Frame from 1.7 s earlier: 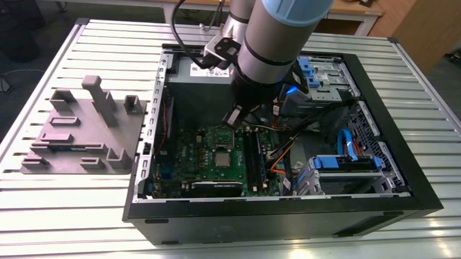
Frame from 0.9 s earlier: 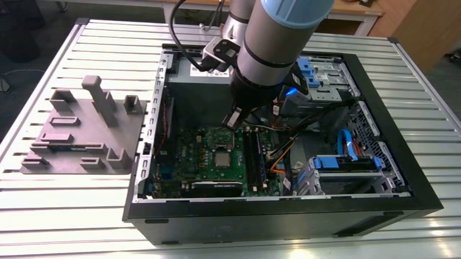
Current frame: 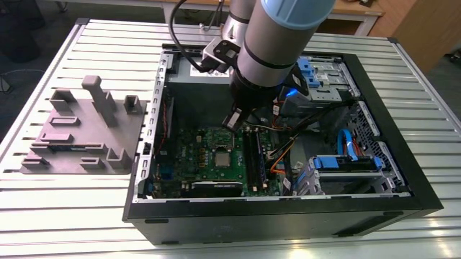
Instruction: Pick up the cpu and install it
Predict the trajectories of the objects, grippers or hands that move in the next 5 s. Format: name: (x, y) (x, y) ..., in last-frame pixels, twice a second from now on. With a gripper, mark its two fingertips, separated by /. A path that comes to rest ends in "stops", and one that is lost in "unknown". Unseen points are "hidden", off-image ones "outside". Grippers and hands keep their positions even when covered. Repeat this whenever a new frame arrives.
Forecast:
metal CPU socket load plate: (222, 139) (222, 139) (222, 140) (222, 140) (222, 141) (222, 141) (222, 142) (222, 145) (222, 156) (222, 160) (222, 160)
gripper: (237, 128)/(237, 128) (238, 129)/(237, 129) (238, 130)/(238, 130) (238, 131)/(238, 131) (238, 132)/(238, 132) (238, 133)/(238, 133) (238, 134)/(238, 134) (238, 135)/(238, 135) stops

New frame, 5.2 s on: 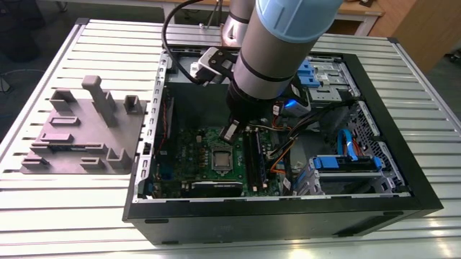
gripper: (235, 138)/(235, 138) (232, 139)/(232, 139) (232, 139)/(232, 139) (232, 139)/(232, 140) (232, 139)/(232, 139) (236, 139)/(236, 139) (241, 139)/(241, 139) (242, 139)/(242, 139) (243, 138)/(243, 138) (246, 135)/(246, 135) (248, 133)/(248, 133)

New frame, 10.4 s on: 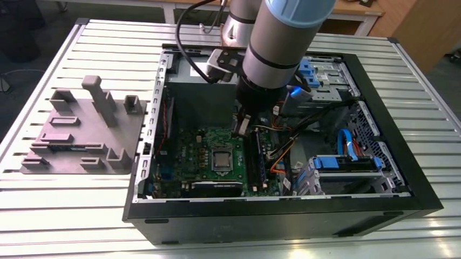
thin metal socket lever: (233, 140) (233, 141) (233, 142) (233, 143) (233, 143) (233, 144) (234, 145) (234, 146) (234, 147) stops
gripper: (242, 136)/(242, 136) (241, 137)/(241, 137) (240, 138)/(240, 138) (241, 139)/(241, 139) (241, 139)/(241, 139) (241, 140)/(241, 140) (240, 142)/(240, 142) (240, 145)/(240, 145) (240, 148)/(240, 148) (240, 150)/(240, 150) (240, 153)/(240, 153)

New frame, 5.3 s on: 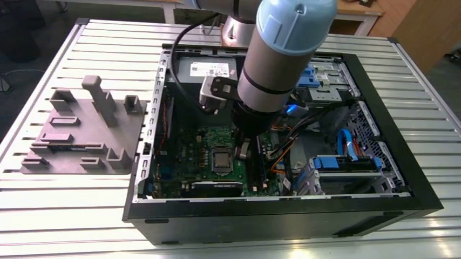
gripper: (240, 155)/(240, 156) (240, 159)/(240, 159) (240, 163)/(240, 163) (241, 164)/(241, 164) (240, 166)/(240, 166) stops

